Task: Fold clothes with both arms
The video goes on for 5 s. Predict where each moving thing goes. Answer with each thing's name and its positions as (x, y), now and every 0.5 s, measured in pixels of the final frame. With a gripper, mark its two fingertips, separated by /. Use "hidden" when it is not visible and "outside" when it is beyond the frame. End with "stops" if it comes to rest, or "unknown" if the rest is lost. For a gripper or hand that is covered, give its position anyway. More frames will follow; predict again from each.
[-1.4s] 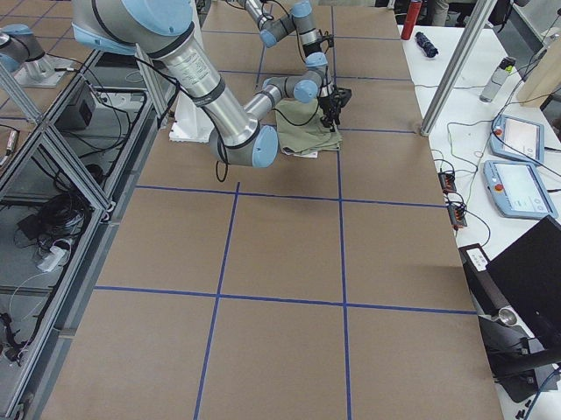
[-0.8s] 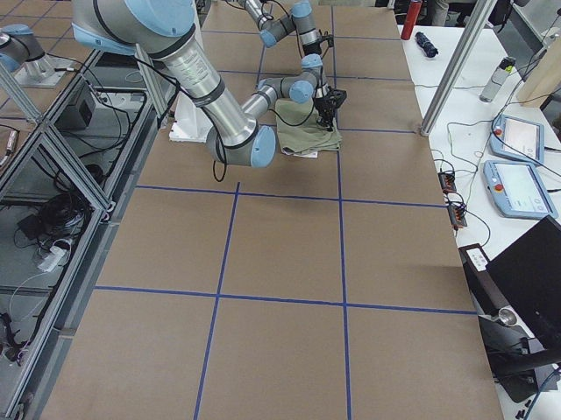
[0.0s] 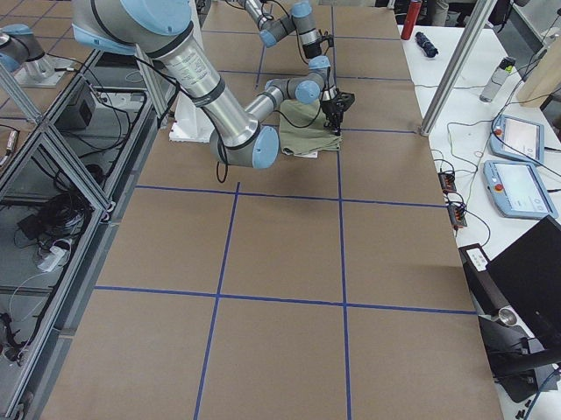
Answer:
robot's left gripper: (321, 80)/(320, 86) (320, 82)/(320, 88) (317, 93)/(316, 101) (318, 97)/(317, 107) (326, 94)/(327, 105) (340, 83)/(342, 94) (343, 62)/(341, 72) (347, 20)/(340, 30) (333, 0)/(327, 9) outside/(319, 2) outside/(316, 1)
robot's right gripper: (339, 135)/(338, 136) (345, 127)/(340, 136) (351, 123)/(349, 138) (352, 125)/(351, 140) (351, 126)/(351, 141) (350, 126)/(350, 141) (356, 144)/(358, 161) (356, 205)/(366, 225) (329, 264)/(333, 293) (320, 278)/(320, 309) (308, 284)/(307, 316)

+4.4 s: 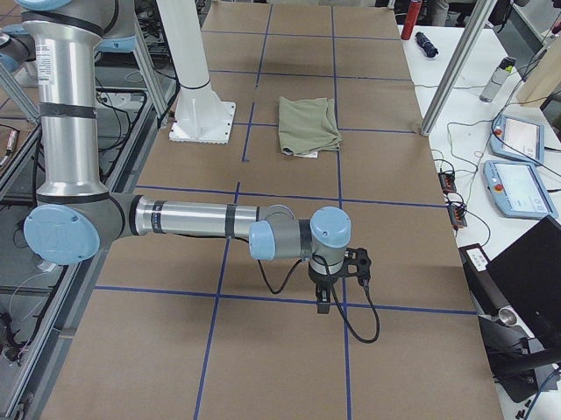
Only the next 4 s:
robot's right gripper: (320, 277)/(321, 308) (312, 281)/(312, 313) (299, 289)/(297, 322) stops

